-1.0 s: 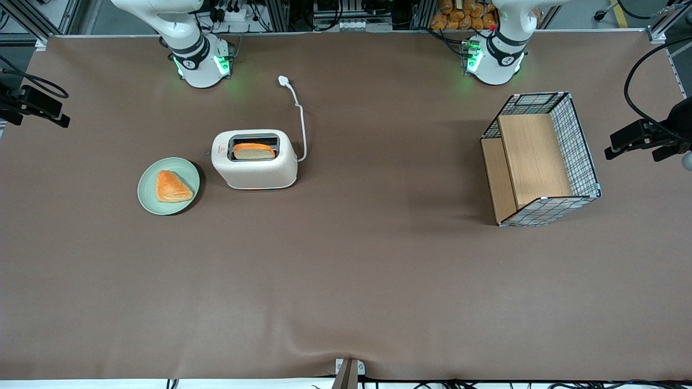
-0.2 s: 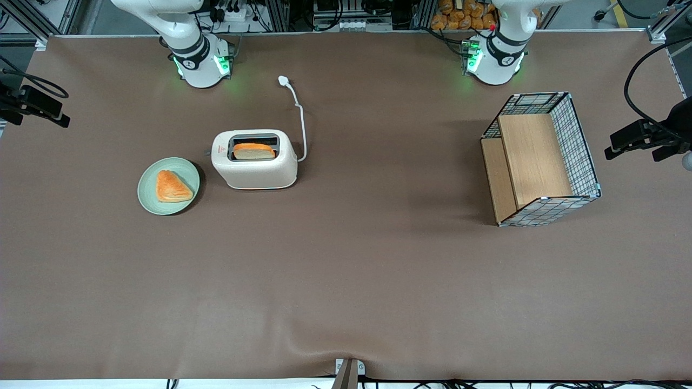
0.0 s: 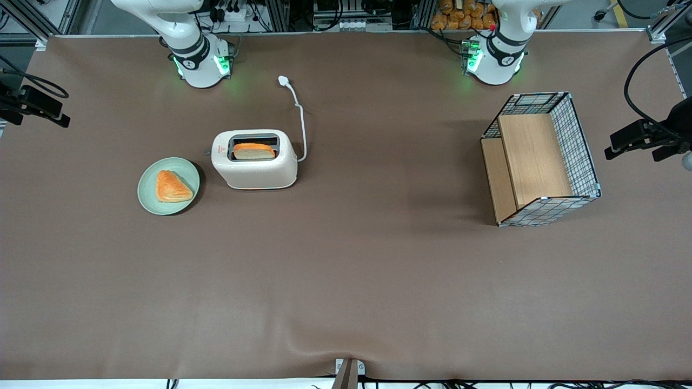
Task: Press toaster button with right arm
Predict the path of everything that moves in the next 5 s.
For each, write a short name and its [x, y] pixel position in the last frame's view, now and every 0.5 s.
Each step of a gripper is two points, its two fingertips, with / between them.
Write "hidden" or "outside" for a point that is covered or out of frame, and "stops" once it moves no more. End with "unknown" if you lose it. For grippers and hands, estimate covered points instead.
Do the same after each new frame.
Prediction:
gripper: [24, 122]/[68, 124] [65, 123]/[102, 122] [119, 136]/[150, 133] [154, 145]/[178, 145] [185, 143]/[189, 143] [197, 149]/[197, 149] [204, 150]/[204, 150] [208, 148]/[208, 148] [212, 154]/[213, 154] stops

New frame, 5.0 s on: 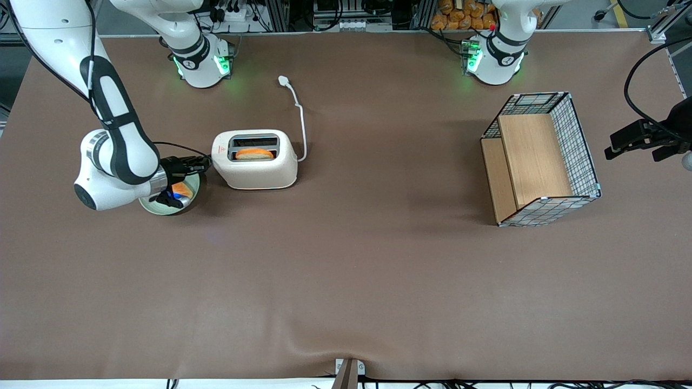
gripper: [214, 157]/[214, 157] [200, 165]/[201, 166] [160, 177]/[176, 178] [102, 184]/[134, 181] [48, 173]/[88, 169] [32, 161]/[73, 160] [29, 149]/[70, 150] [23, 140]/[66, 141] [18, 134]/[62, 135] stops

